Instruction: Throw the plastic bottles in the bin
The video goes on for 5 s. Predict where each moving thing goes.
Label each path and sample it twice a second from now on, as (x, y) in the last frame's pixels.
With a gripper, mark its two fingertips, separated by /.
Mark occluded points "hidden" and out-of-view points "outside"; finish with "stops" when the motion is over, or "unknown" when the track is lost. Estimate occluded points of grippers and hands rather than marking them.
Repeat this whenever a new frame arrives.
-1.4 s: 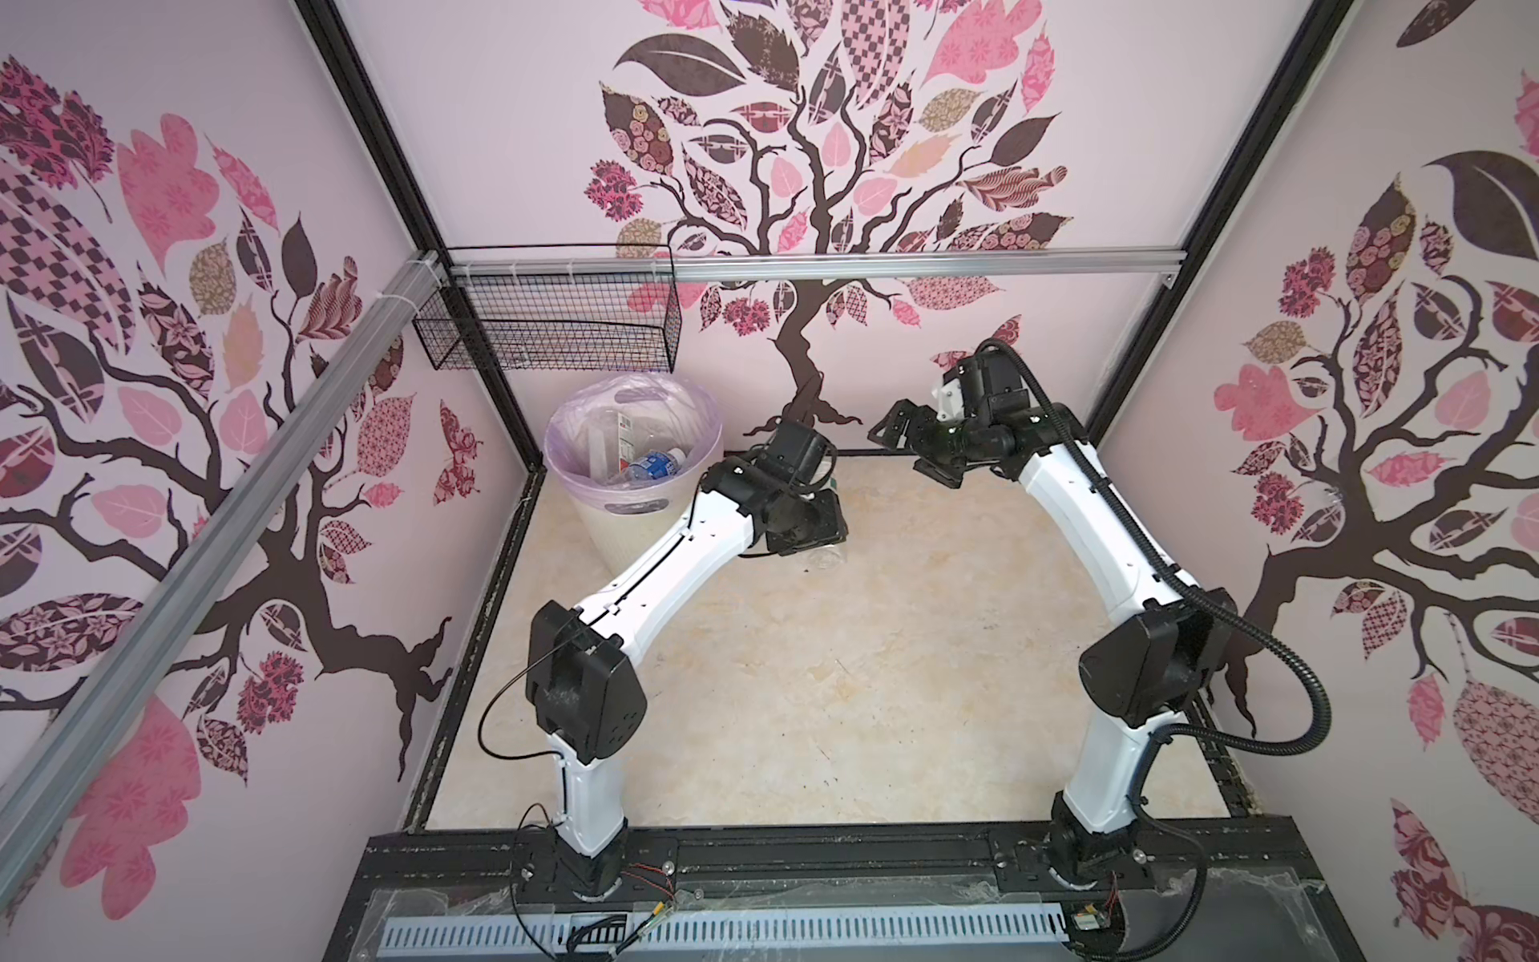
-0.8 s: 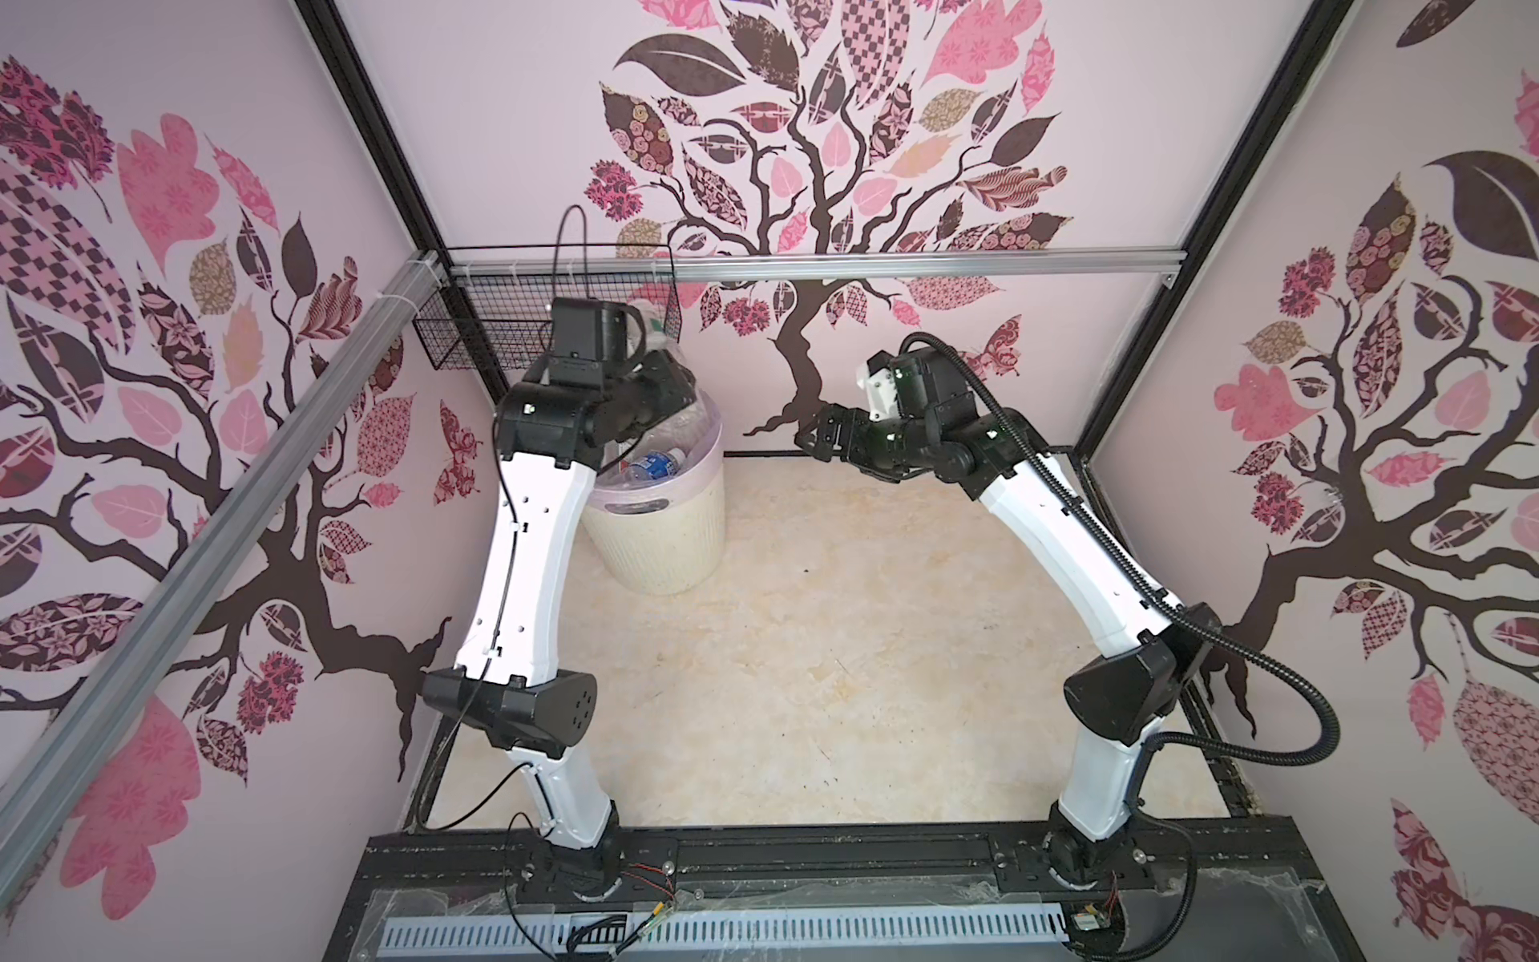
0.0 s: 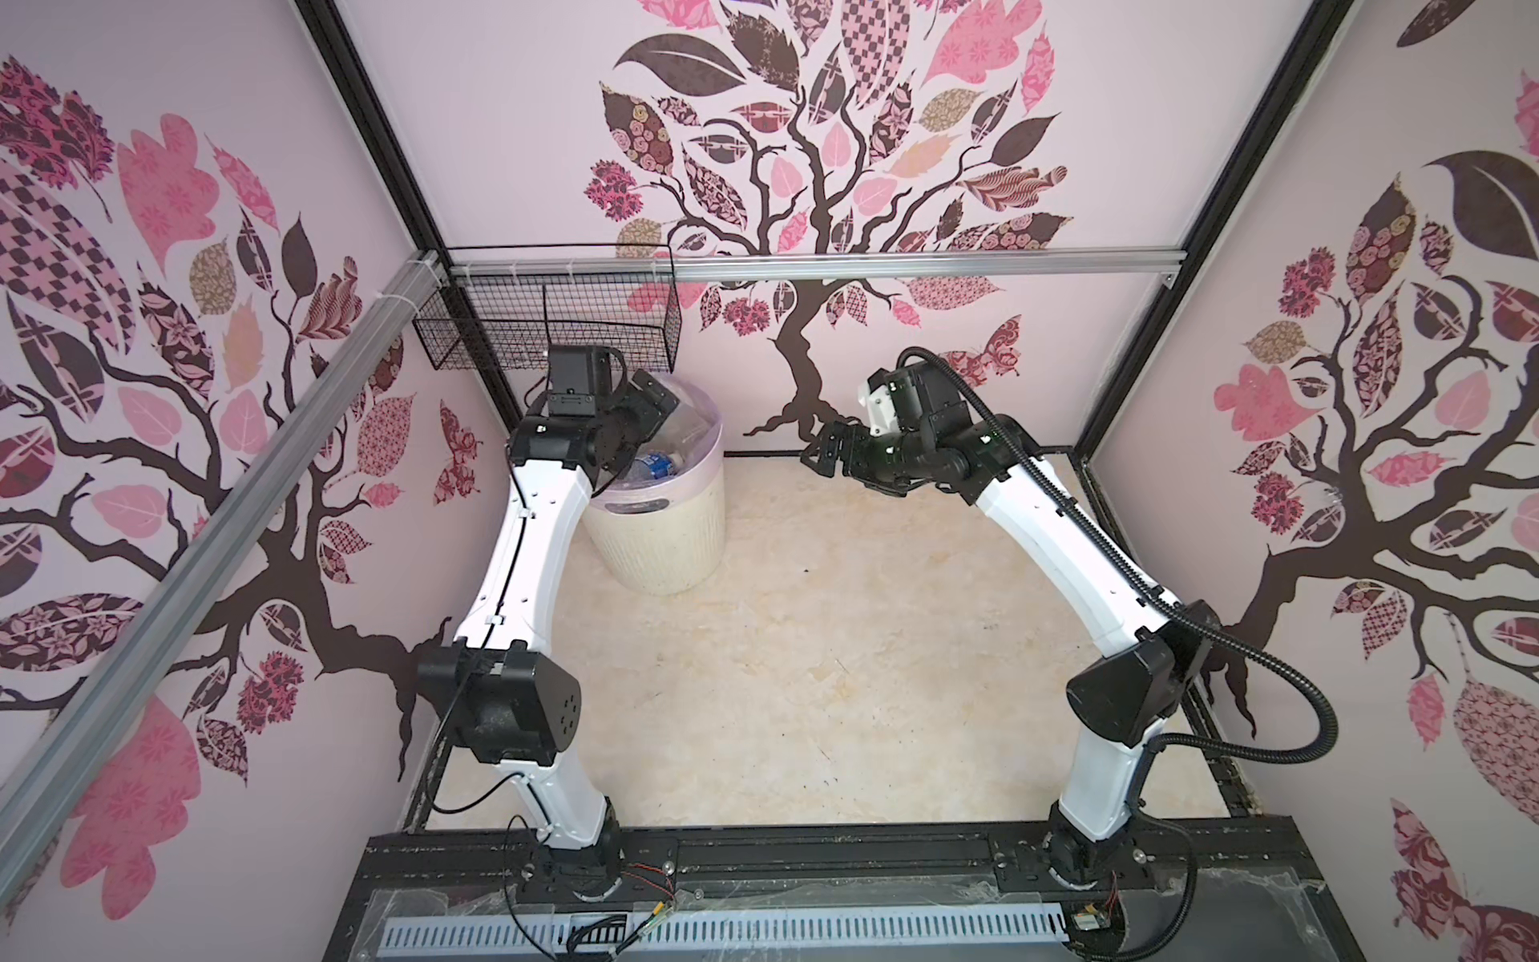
clear plastic bottle: (678, 430) (678, 438) (678, 438) hidden hidden hidden hidden hidden hidden hidden (842, 469)
white bin with purple liner: (642, 483) (642, 483) (642, 483) (642, 483) (640, 487) (637, 504) (685, 519) (776, 517) (803, 505) stops
robot's left gripper: (631, 441)/(667, 391) (622, 433)/(660, 379) (654, 421)/(714, 394) (670, 450)/(722, 439) (691, 461)/(719, 456) (706, 469)/(715, 467) (763, 478)/(767, 477) (865, 480)/(869, 480) (878, 477)/(910, 475) (852, 462)/(912, 456) (673, 341)/(746, 328)
robot's right gripper: (802, 457)/(854, 473) (804, 458)/(856, 474) (802, 469)/(853, 486) (820, 472)/(869, 489) (834, 463)/(882, 482) (841, 459)/(888, 481) (861, 457)/(906, 481) (921, 460)/(967, 491) (931, 460)/(977, 492) stops

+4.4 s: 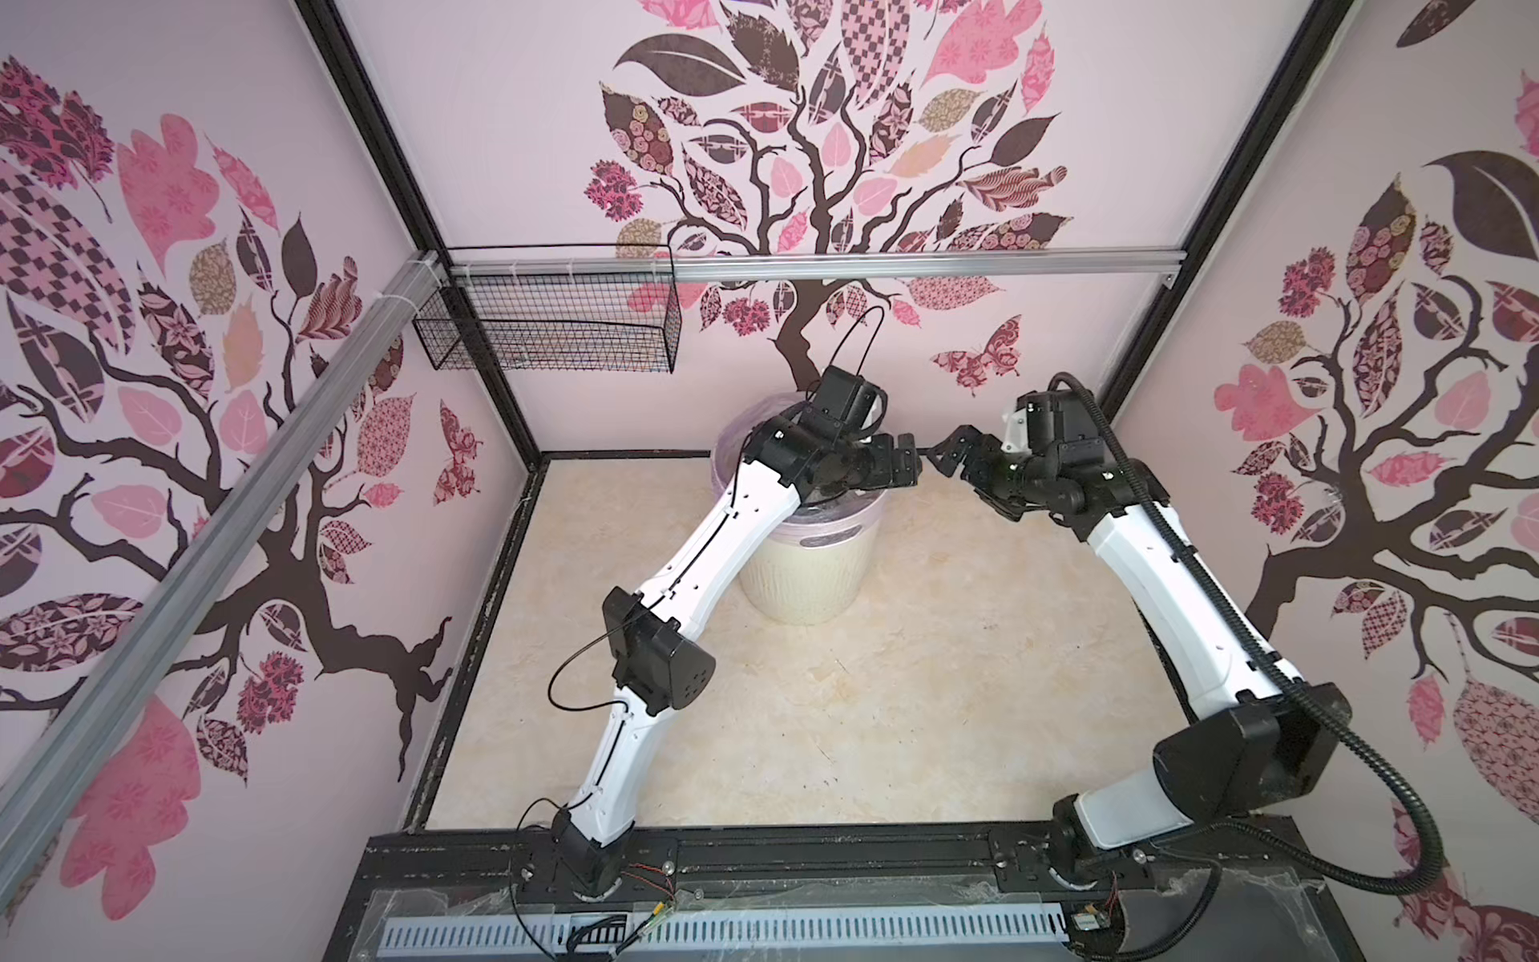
robot's left gripper: (856, 471)/(915, 463) (734, 357)/(804, 350) (577, 451)/(641, 426) (535, 594)/(598, 569) (530, 622)/(582, 588) (537, 598)/(589, 569) (558, 590)/(612, 568) (575, 574)/(629, 559) (577, 584)/(633, 572) stops
robot's right gripper: (929, 453)/(975, 486) (929, 453)/(976, 486) (951, 470)/(1007, 495) (974, 538)/(1036, 550) (984, 604)/(1045, 610) (976, 572)/(1037, 577) (998, 574)/(1058, 587) stops

